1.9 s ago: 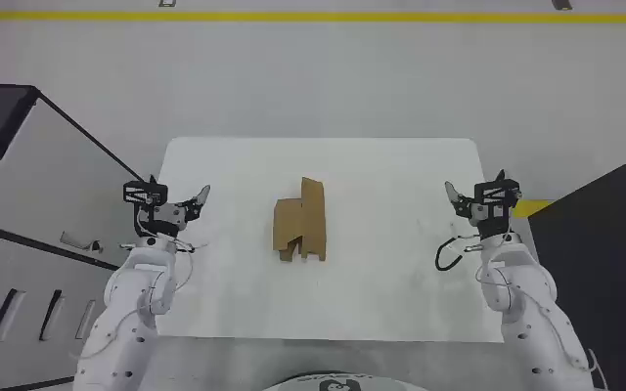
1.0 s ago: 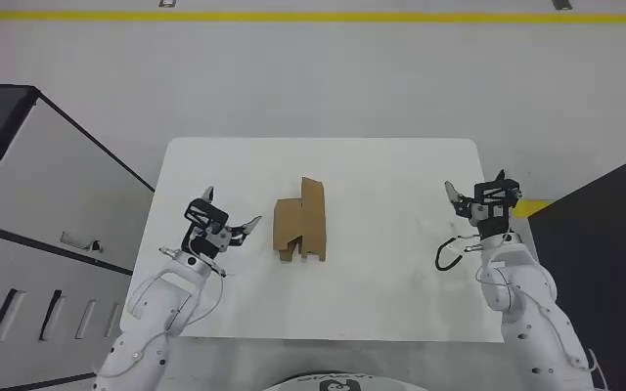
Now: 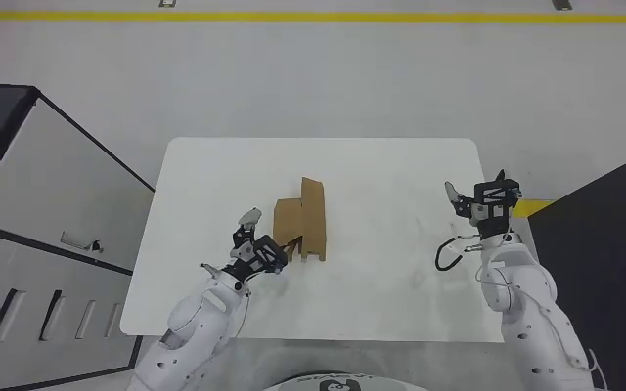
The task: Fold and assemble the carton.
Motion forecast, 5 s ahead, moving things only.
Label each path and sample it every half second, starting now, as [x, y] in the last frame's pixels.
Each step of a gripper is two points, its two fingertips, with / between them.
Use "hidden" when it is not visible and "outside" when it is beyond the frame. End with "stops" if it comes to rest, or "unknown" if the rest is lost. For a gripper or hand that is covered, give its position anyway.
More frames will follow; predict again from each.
brown cardboard carton: [301, 221] [301, 221] [301, 221] [301, 221] [301, 221] [301, 220] [301, 220] [300, 219] [297, 213] [294, 206] [292, 198]
robot's left gripper: [250, 208]/[288, 248] [265, 220]/[299, 260] [264, 219]/[295, 256] [267, 219]/[295, 255] [275, 219]/[293, 245] [282, 219]/[298, 245] [289, 220]/[300, 237] [287, 217]/[296, 233] [287, 218]/[293, 231] [286, 208]/[286, 209] [284, 200]/[284, 200]

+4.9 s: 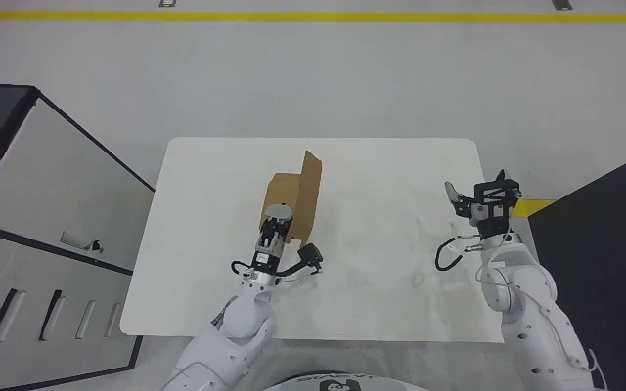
brown cardboard carton: [292, 199] [291, 192] [292, 186] [299, 187] [312, 197] [330, 217] [341, 235] [342, 241] [347, 241] [350, 239] [354, 239]
robot's left gripper: [284, 203]/[284, 204] [279, 192]/[279, 192] [279, 194]/[279, 194] [289, 188]/[289, 188] [298, 191]/[298, 191] [317, 207]/[317, 208] [320, 218]/[320, 219] [322, 225]/[323, 225] [327, 223]/[328, 223] [330, 221]/[330, 221] [332, 219]/[332, 219]
robot's right gripper: [441, 185]/[504, 175] [441, 185]/[504, 175] [441, 185]/[504, 175] [441, 185]/[504, 175] [441, 185]/[505, 175] [441, 185]/[504, 175] [441, 185]/[505, 175] [441, 185]/[504, 175] [415, 217]/[461, 191] [406, 233]/[430, 216] [407, 240]/[420, 231]

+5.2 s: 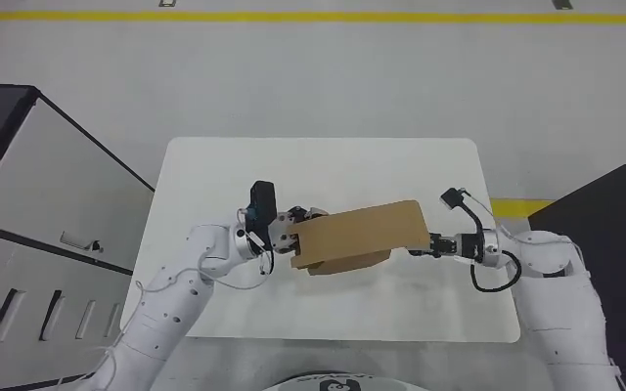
brown cardboard carton: [356, 239] [363, 238] [366, 241] [369, 245] [372, 248] [372, 246] [372, 247] [373, 248] [378, 248] [388, 248] [394, 238]
robot's left gripper: [336, 219]/[336, 220] [343, 217]/[343, 218] [345, 221]/[345, 222] [349, 225]/[349, 226] [351, 229]/[351, 229] [350, 227]/[350, 228] [350, 229]/[351, 229] [352, 229]/[352, 230] [353, 229]/[353, 233] [330, 193]/[342, 260] [311, 185]/[326, 256]
robot's right gripper: [405, 246]/[408, 244] [401, 241]/[395, 253] [395, 246]/[385, 260] [385, 249]/[375, 260] [376, 249]/[367, 258] [369, 253]/[363, 259] [367, 252]/[361, 258] [364, 252]/[359, 258] [362, 256]/[362, 256] [369, 254]/[368, 254] [378, 244]/[378, 244]

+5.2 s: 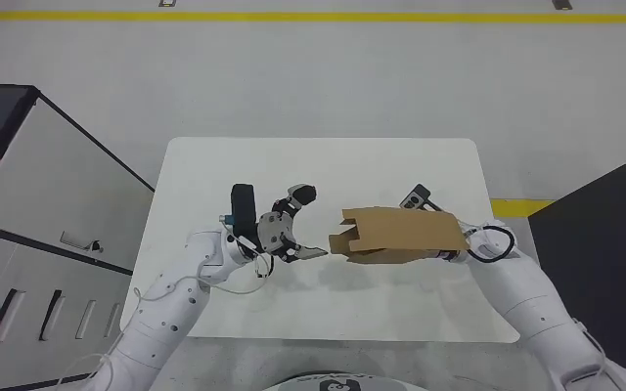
brown cardboard carton: [396, 235] [395, 228] [394, 220] [393, 221] [390, 221] [386, 223] [384, 225] [385, 226] stops
robot's left gripper: [311, 185]/[326, 255] [310, 177]/[326, 247] [310, 178]/[326, 247] [310, 171]/[333, 234] [307, 168]/[333, 225] [303, 169]/[330, 224] [310, 182]/[331, 228] [322, 193]/[334, 219] [325, 196]/[337, 224] [322, 188]/[335, 214] [326, 187]/[340, 213]

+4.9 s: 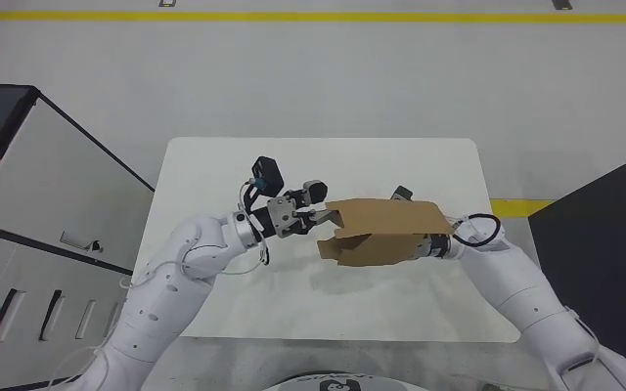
brown cardboard carton: [381, 232] [390, 226] [395, 216] [392, 215] [390, 212] [390, 210] [390, 209] [390, 207] [390, 204] [389, 201] [385, 200]
robot's left gripper: [325, 187]/[338, 212] [316, 180]/[331, 206] [323, 192]/[337, 222] [333, 197]/[347, 226] [342, 202]/[355, 234] [344, 202]/[357, 233] [331, 187]/[347, 218] [341, 198]/[342, 201] [344, 201]/[345, 202] [351, 209]/[351, 210] [359, 218]/[359, 219]
robot's right gripper: [367, 247]/[367, 248] [375, 241]/[374, 241] [377, 230]/[376, 230] [374, 230]/[374, 231] [372, 222]/[372, 222] [370, 220]/[370, 221] [372, 221]/[372, 222] [372, 219]/[372, 219] [369, 216]/[369, 216] [367, 210]/[366, 211] [365, 208]/[365, 209]

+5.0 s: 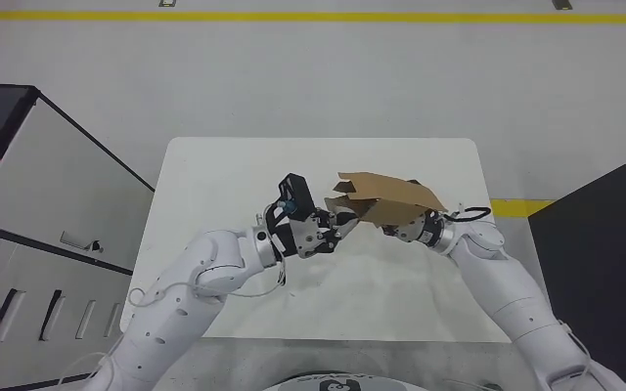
brown cardboard carton: [385, 200] [385, 201] [386, 202] [387, 207] [388, 213] [390, 218] [394, 218] [394, 220] [390, 223] stops
robot's left gripper: [359, 218]/[359, 219] [371, 226]/[371, 227] [372, 225]/[372, 226] [352, 211]/[352, 211] [348, 204]/[349, 205] [357, 206]/[358, 207] [364, 211]/[365, 212] [366, 215]/[367, 215] [369, 216]/[369, 217] [370, 219]/[370, 220] [365, 215]/[365, 216]
robot's right gripper: [365, 208]/[365, 209] [362, 210]/[362, 210] [362, 210]/[361, 211] [365, 214]/[365, 215] [368, 218]/[368, 219] [367, 222]/[367, 223] [366, 223]/[366, 224] [365, 224]/[365, 224] [361, 229]/[361, 230] stops

